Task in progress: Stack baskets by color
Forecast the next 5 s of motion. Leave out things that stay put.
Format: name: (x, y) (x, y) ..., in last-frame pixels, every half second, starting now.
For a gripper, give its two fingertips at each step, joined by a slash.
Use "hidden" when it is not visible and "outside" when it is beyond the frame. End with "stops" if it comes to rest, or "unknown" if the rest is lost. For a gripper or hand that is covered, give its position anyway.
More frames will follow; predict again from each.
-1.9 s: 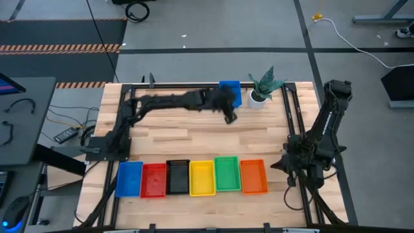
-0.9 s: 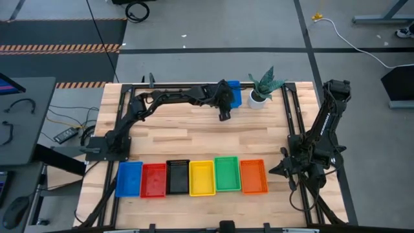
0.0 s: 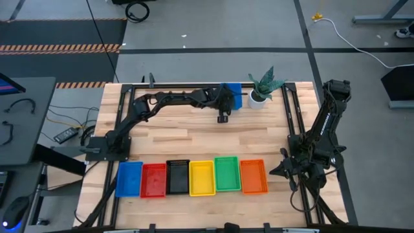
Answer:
blue plastic basket: (231, 96) (221, 107) (172, 151) (149, 165) (127, 179) (130, 178) (128, 173) stops
robot's left gripper: (231, 108)/(232, 108) (222, 119)/(221, 120) (175, 165)/(175, 166) (145, 201)/(145, 201) (127, 199)/(127, 200) (127, 201)/(127, 201) (131, 191)/(131, 191) (134, 189)/(134, 190) (125, 192)/(126, 197) (129, 190)/(130, 191) (136, 183)/(137, 184)

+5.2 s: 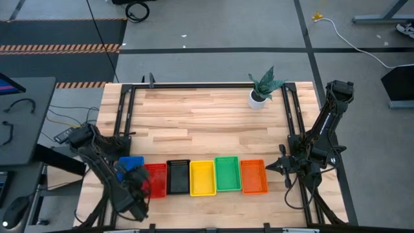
robot's left gripper: (134, 173)/(134, 174) (130, 185)/(130, 185) (132, 184)/(132, 184) (134, 196)/(134, 196) (148, 175)/(148, 175) (181, 147)/(181, 147) (187, 157)/(187, 157) (185, 163)/(185, 163) (196, 154)/(196, 154) (221, 146)/(221, 146) (226, 157)/(226, 157)
robot's right gripper: (265, 168)/(265, 168) (265, 169)/(265, 169) (266, 170)/(266, 169) (266, 170)/(266, 170) (272, 163)/(272, 163) (266, 169)/(266, 169) (263, 172)/(263, 172) (262, 171)/(262, 171) (263, 166)/(263, 166) (270, 166)/(270, 166) (268, 181)/(268, 181)

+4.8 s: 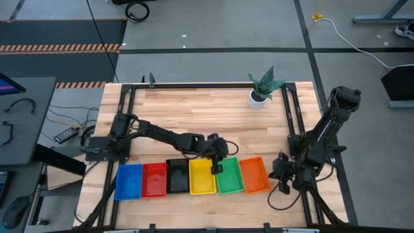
robot's right gripper: (269, 177)/(269, 176) (266, 184)/(266, 184) (265, 187)/(265, 187) (265, 185)/(265, 185) (268, 180)/(268, 180) (260, 169)/(260, 169) (259, 168)/(259, 168) (262, 170)/(262, 170) (261, 168)/(261, 168) (264, 169)/(264, 169) (268, 175)/(268, 175)

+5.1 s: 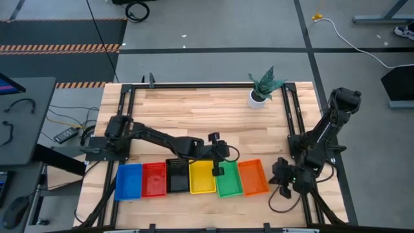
robot's left gripper: (229, 155)/(229, 155) (228, 167)/(228, 168) (227, 179)/(227, 179) (207, 165)/(207, 165) (189, 141)/(189, 141) (171, 135)/(171, 135) (167, 128)/(167, 128) (166, 128)/(166, 128) (166, 128)/(166, 128) (166, 133)/(166, 133) (163, 137)/(163, 137)
robot's right gripper: (269, 182)/(269, 182) (264, 183)/(264, 183) (264, 185)/(264, 185) (269, 174)/(269, 174) (263, 160)/(263, 160) (266, 145)/(266, 145) (263, 144)/(263, 144) (260, 127)/(260, 127) (258, 130)/(258, 130) (258, 137)/(258, 137) (258, 137)/(258, 137)

